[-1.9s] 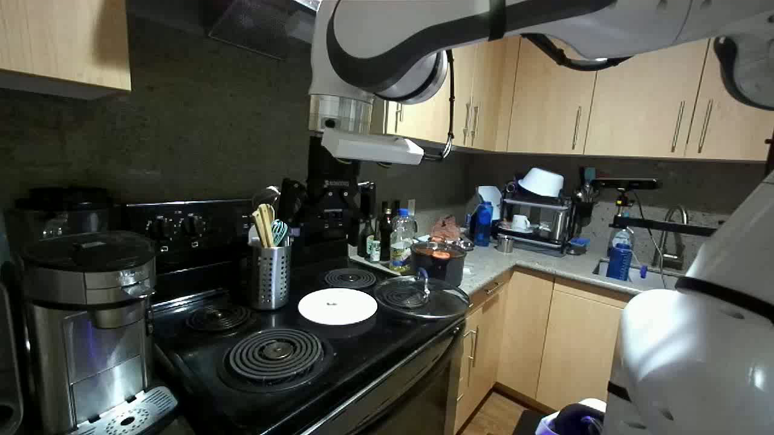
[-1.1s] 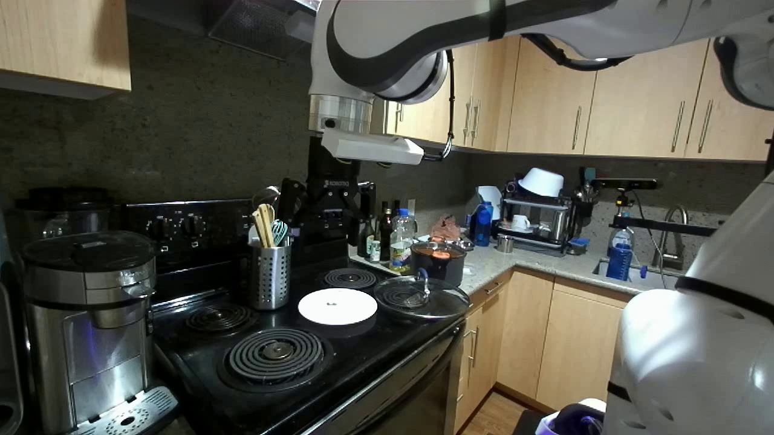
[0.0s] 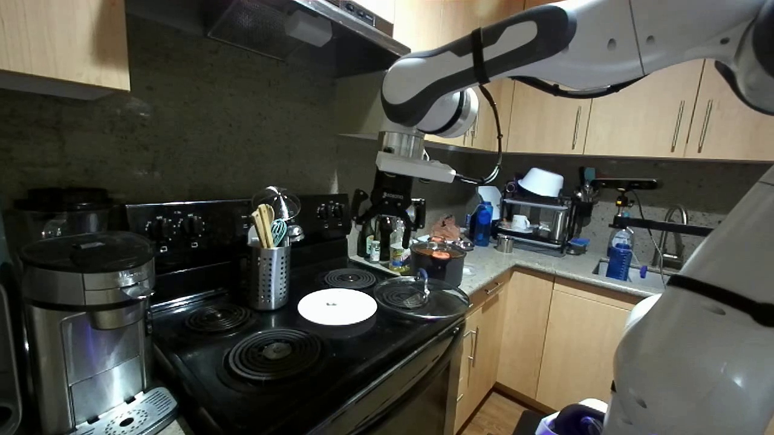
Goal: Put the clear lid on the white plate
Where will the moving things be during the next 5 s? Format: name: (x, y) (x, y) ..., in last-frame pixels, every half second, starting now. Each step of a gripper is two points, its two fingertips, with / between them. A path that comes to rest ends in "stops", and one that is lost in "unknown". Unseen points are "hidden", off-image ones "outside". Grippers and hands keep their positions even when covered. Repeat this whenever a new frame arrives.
gripper: (401, 247)/(361, 243) (405, 251)/(365, 246) (398, 226)/(363, 214) (410, 230)/(381, 221) (435, 247)/(404, 246) (434, 250)/(403, 250) (425, 259)/(395, 257) (434, 269)/(405, 269) (447, 265)/(420, 267) (442, 264)/(416, 269) (435, 267)/(409, 273)

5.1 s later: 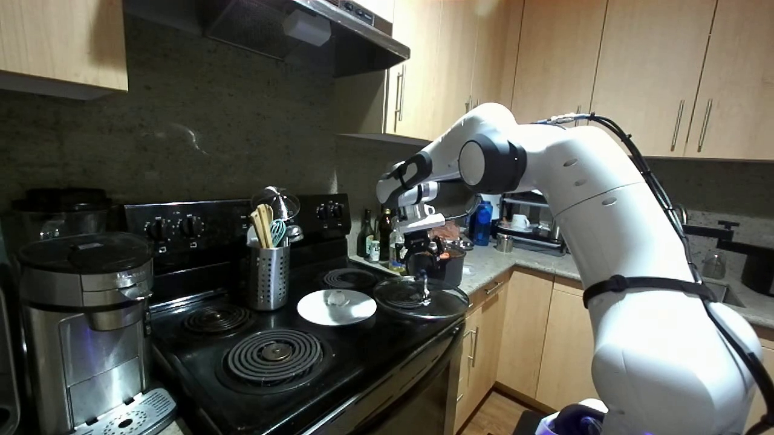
clear glass lid: (421, 297) (421, 297) (420, 296) (416, 286) (412, 276) (398, 270) (376, 271) (363, 278) (358, 287) (352, 295) (346, 296)
gripper: (435, 268)/(410, 274) (438, 275)/(412, 280) (430, 280)/(415, 283) (424, 280)/(420, 281) (419, 266)/(417, 266) (407, 253)/(404, 253) (382, 256)/(379, 256) (366, 262)/(363, 262) (360, 262)/(357, 263) (362, 277)/(359, 277) (357, 278)/(354, 279)

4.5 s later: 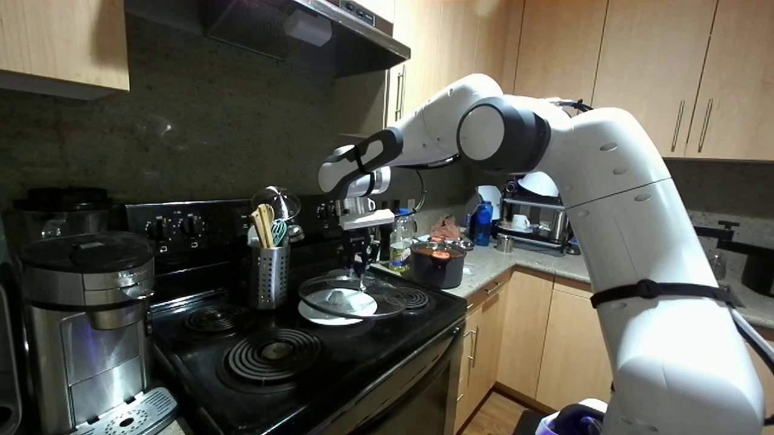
clear glass lid: (352, 296) (346, 296) (340, 297) (335, 298) (336, 300) (336, 302) stops
gripper: (362, 278)/(358, 278) (356, 278)/(353, 278) (347, 278)/(343, 278) (341, 280)/(338, 280) (342, 283)/(339, 284) (344, 285)/(341, 286) stops

